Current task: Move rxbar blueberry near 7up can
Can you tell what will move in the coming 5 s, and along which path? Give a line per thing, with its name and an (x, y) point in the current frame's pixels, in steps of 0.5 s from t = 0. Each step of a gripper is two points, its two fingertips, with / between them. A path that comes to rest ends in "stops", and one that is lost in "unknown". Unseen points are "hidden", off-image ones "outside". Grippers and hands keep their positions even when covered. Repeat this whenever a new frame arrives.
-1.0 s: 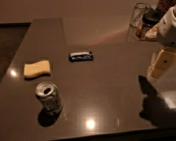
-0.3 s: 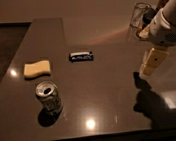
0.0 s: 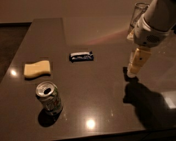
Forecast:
blue rxbar blueberry bar: (81, 57) (81, 57) (81, 57) (81, 57) (81, 57) (82, 57) (86, 61) (90, 67) (92, 75) (86, 86) (80, 94)
robot gripper: (131, 76)/(130, 65) (114, 72)/(113, 61) (97, 67)/(97, 57) (87, 67)/(87, 56) (80, 65)/(81, 54) (77, 62)/(78, 54) (82, 61)/(82, 57) (87, 64)/(87, 61) (89, 72)/(88, 68) (82, 83)/(81, 79) (76, 90)/(75, 86)

